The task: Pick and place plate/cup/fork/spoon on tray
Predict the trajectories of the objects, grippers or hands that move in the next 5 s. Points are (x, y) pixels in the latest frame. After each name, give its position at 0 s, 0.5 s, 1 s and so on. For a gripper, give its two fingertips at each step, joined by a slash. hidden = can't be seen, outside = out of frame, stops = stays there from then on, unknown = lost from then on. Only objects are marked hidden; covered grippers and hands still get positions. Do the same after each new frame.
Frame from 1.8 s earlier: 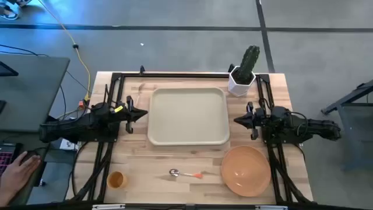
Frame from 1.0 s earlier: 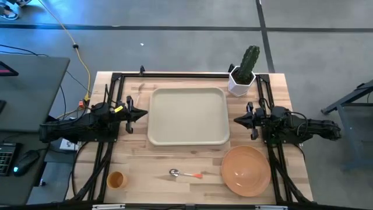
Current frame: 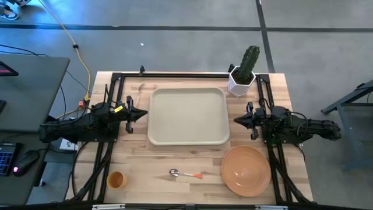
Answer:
orange plate: (246, 171) (246, 171) (246, 171) (246, 171) (246, 171) (246, 171) (246, 171) (246, 171) (246, 170) (246, 169) (232, 164)
robot's left gripper: (148, 112)/(148, 113) (146, 107)/(146, 108) (144, 100)/(144, 100) (144, 96)/(144, 96) (149, 88)/(150, 90) (153, 88)/(155, 91) (171, 94)/(173, 97) (194, 115)/(196, 119) (200, 128)/(203, 132) (197, 122)/(200, 127) (192, 113)/(195, 118)
robot's right gripper: (234, 120)/(234, 120) (234, 120)/(234, 120) (234, 113)/(234, 113) (240, 98)/(240, 98) (242, 93)/(242, 93) (228, 97)/(228, 97) (224, 108)/(225, 107) (237, 132)/(241, 129) (242, 149)/(245, 144) (243, 147)/(245, 142) (240, 146)/(240, 146)

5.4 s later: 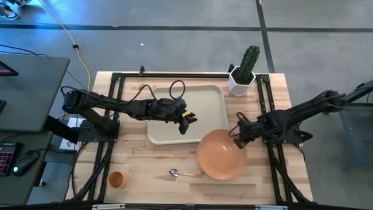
orange plate: (222, 155) (213, 138) (204, 126) (194, 114) (189, 107) (189, 111) stops
robot's left gripper: (195, 116)/(197, 120) (197, 110)/(200, 115) (196, 101)/(199, 105) (190, 96)/(190, 97) (182, 95)/(182, 96) (178, 95)/(181, 99) (174, 86)/(178, 90) (180, 99)/(184, 104) (161, 117)/(166, 121) (142, 108)/(146, 114) (147, 121)/(149, 127)
robot's right gripper: (238, 140)/(238, 140) (231, 127)/(231, 127) (224, 110)/(224, 110) (221, 103)/(222, 101) (225, 100)/(230, 96) (229, 105)/(235, 101) (231, 117)/(236, 112) (223, 132)/(227, 128) (210, 147)/(212, 142) (190, 157)/(193, 151) (181, 162)/(184, 155)

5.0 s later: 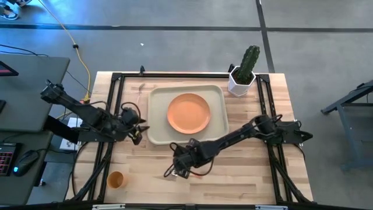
robot's left gripper: (147, 121)/(149, 127) (152, 135)/(153, 142) (153, 141)/(153, 148) (151, 132)/(153, 138) (151, 116)/(154, 119) (161, 135)/(163, 139) (152, 122)/(155, 125) (143, 96)/(147, 97) (138, 94)/(141, 95) (138, 97)/(140, 97) (138, 98)/(139, 98)
robot's right gripper: (181, 162)/(184, 155) (175, 163)/(178, 156) (177, 159)/(182, 153) (183, 165)/(189, 160) (188, 157)/(195, 152) (191, 162)/(196, 157) (196, 167)/(201, 161) (204, 155)/(209, 149) (198, 143)/(202, 138) (212, 133)/(216, 129) (213, 132)/(217, 128)

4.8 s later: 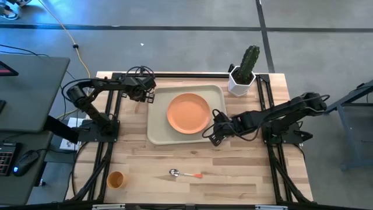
fork with orange handle: (138, 99) (139, 96) (158, 94) (173, 100) (184, 106) (187, 107) (213, 106) (218, 109) (222, 110) stops
robot's left gripper: (137, 98)/(140, 98) (139, 97)/(139, 97) (161, 95)/(161, 95) (175, 99)/(175, 99) (186, 107)/(186, 107) (185, 108)/(186, 109) (180, 114)/(182, 117) (177, 116)/(179, 118) (177, 114)/(179, 117) (170, 120)/(173, 123) (161, 128)/(165, 130)
robot's right gripper: (214, 132)/(217, 129) (211, 128)/(214, 126) (192, 112)/(193, 112) (184, 96)/(185, 93) (184, 97)/(184, 96) (185, 99)/(185, 99) (208, 102)/(208, 102) (216, 104)/(216, 104) (219, 103)/(219, 103) (220, 102)/(223, 103) (218, 107)/(221, 107)

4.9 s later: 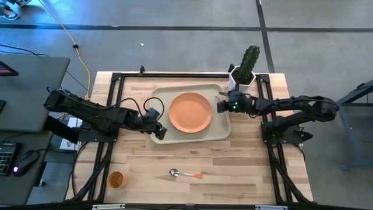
robot's left gripper: (163, 127)/(167, 130) (161, 126)/(165, 128) (161, 128)/(164, 130) (161, 128)/(164, 130) (161, 127)/(164, 130) (162, 129)/(165, 131) (166, 134)/(169, 139) (163, 146)/(164, 151) (157, 152)/(158, 157) stops
robot's right gripper: (217, 103)/(220, 103) (217, 109)/(218, 108) (209, 109)/(209, 109) (219, 98)/(219, 98) (220, 99)/(220, 99) (216, 105)/(216, 105) (198, 131)/(198, 131) (189, 167)/(190, 164) (183, 179)/(184, 174) (187, 175)/(188, 171) (189, 173)/(189, 173)

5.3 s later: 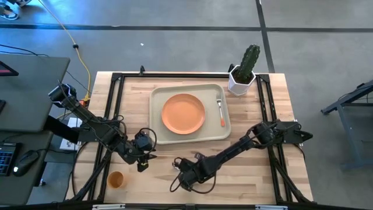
spoon with orange handle: (187, 170) (191, 166) (194, 160) (195, 152) (193, 149) (193, 149) (196, 141) (199, 132) (202, 124) (195, 119) (188, 114)
robot's left gripper: (156, 151)/(156, 157) (160, 148)/(161, 154) (171, 141)/(172, 146) (182, 136)/(183, 141) (185, 131)/(186, 136) (186, 134)/(186, 135) (188, 134)/(188, 134) (189, 130)/(189, 132) (174, 119)/(176, 124) (164, 110)/(166, 114) (162, 109)/(165, 114)
robot's right gripper: (188, 171)/(188, 171) (192, 162)/(192, 162) (193, 162)/(193, 162) (196, 151)/(196, 151) (195, 147)/(195, 147) (195, 147)/(195, 147) (196, 146)/(196, 146) (203, 139)/(203, 139) (205, 127)/(205, 127) (201, 111)/(201, 111) (195, 102)/(195, 102)

